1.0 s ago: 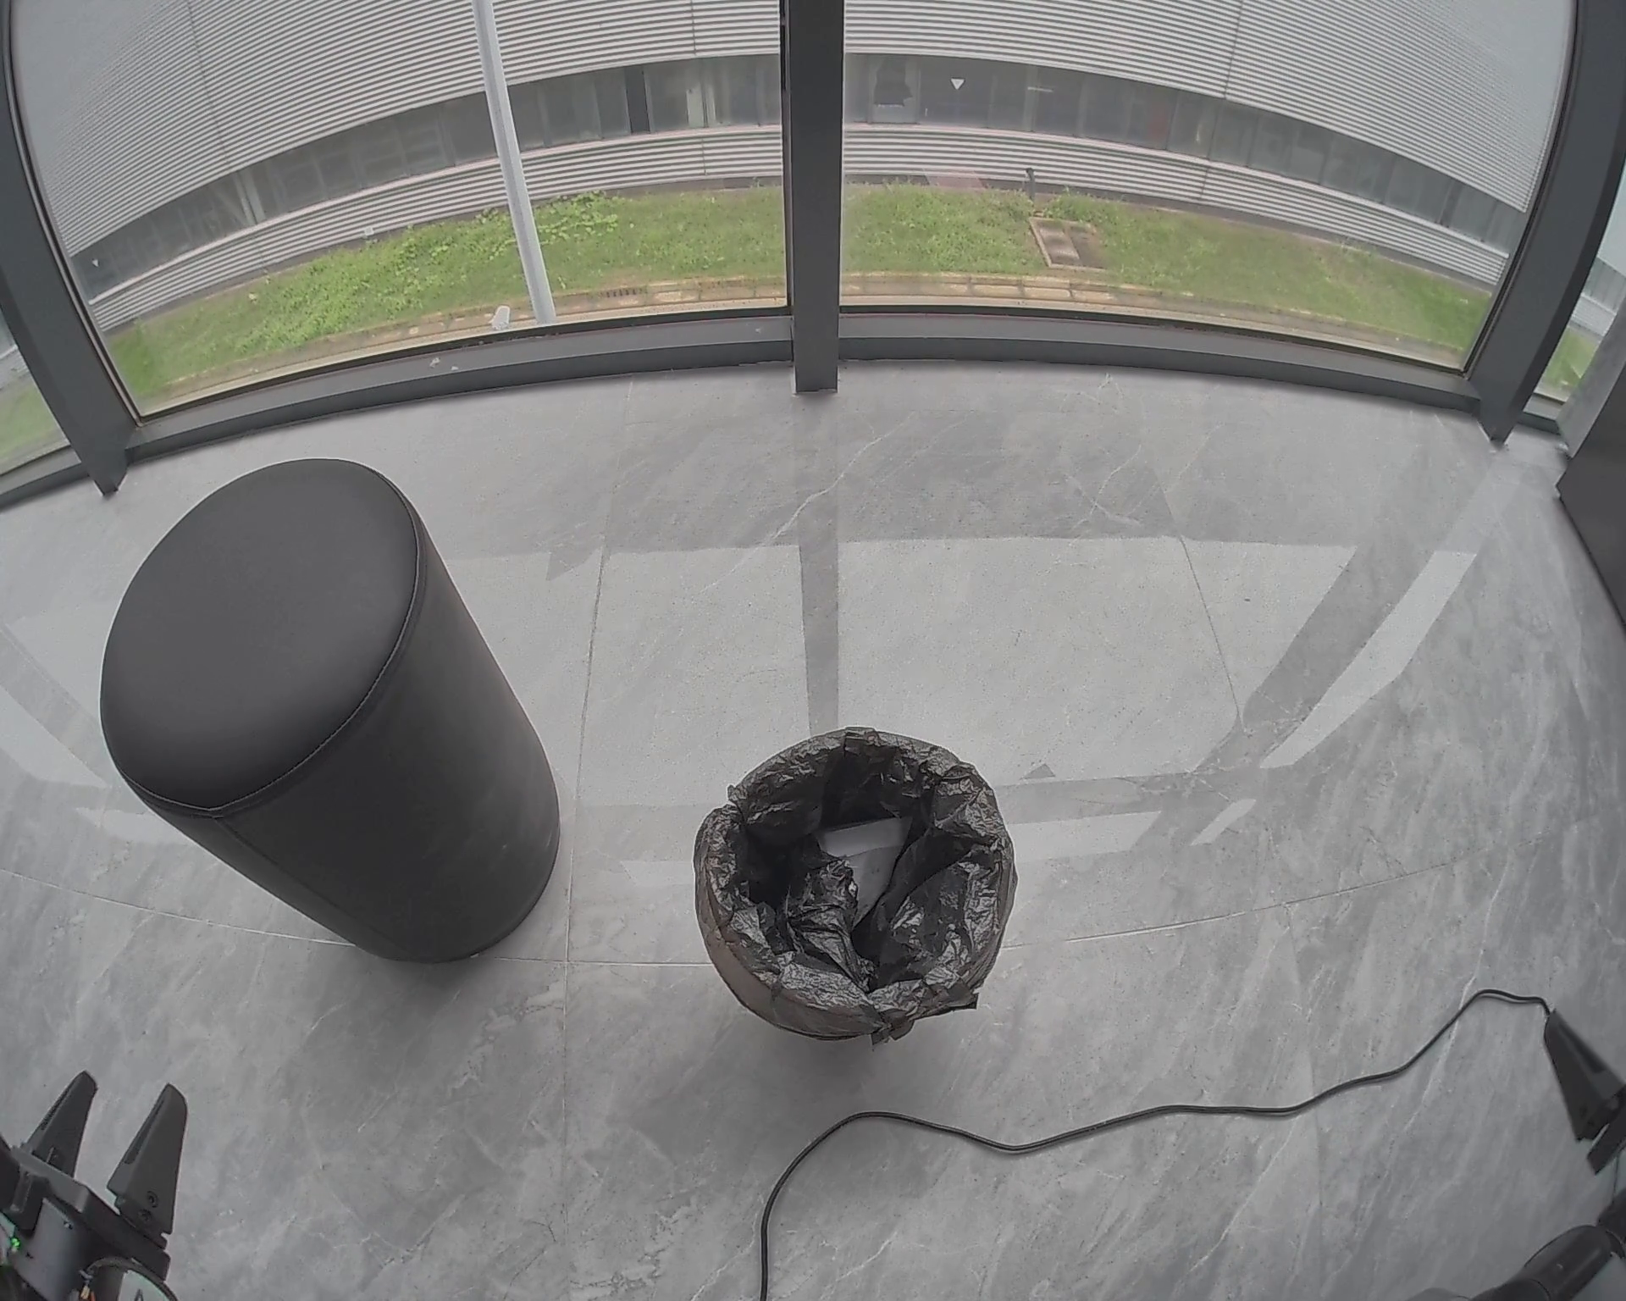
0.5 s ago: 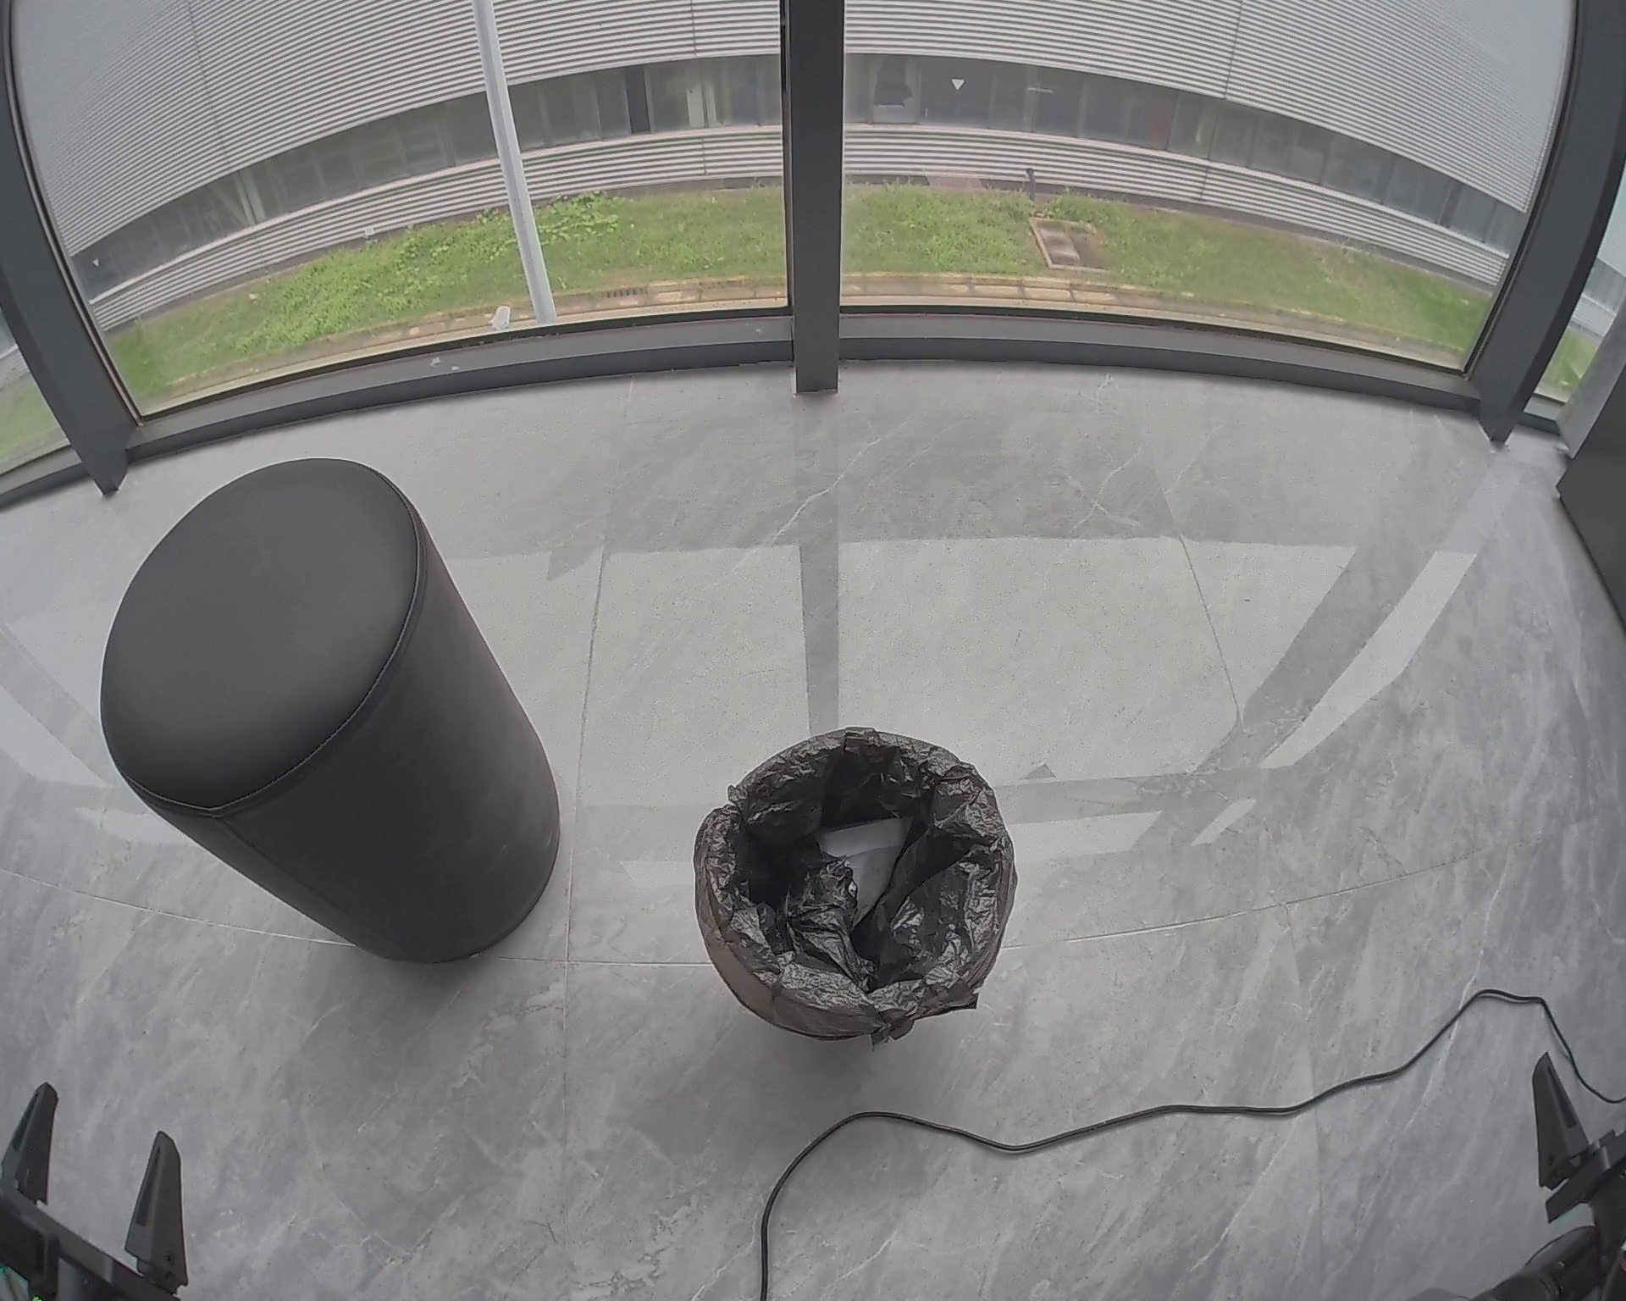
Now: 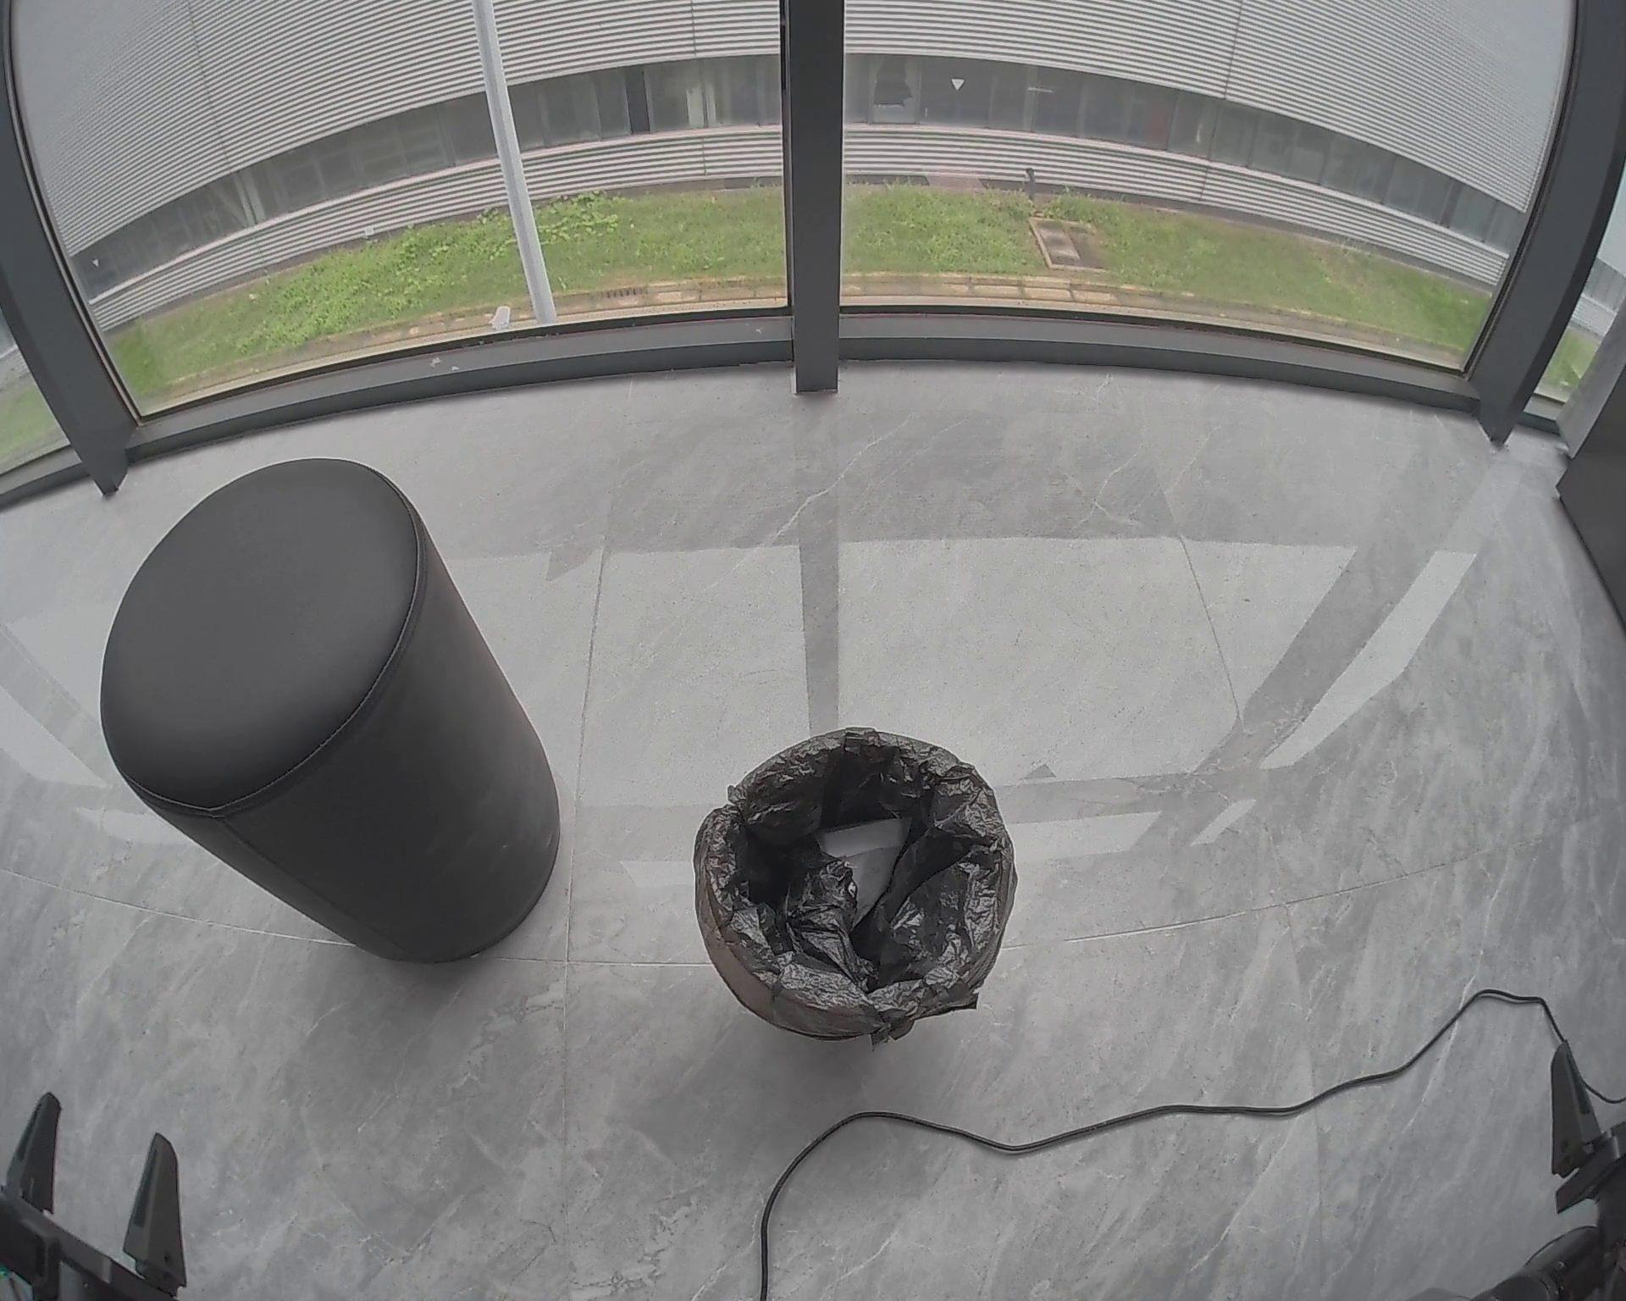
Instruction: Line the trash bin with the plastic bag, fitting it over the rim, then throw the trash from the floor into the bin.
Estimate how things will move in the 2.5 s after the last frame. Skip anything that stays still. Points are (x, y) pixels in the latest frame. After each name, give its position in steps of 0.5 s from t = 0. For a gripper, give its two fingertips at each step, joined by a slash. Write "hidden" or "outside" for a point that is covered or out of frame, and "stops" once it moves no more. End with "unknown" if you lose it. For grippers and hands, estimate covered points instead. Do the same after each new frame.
robot's left gripper: (57, 1099)/(161, 1140) (81, 1108)/(198, 1171) stops
robot's right gripper: (1576, 1041)/outside (1575, 1052)/outside (1528, 1100)/(1617, 1026) (1531, 1095)/outside (1535, 1091)/(1623, 1027) unknown

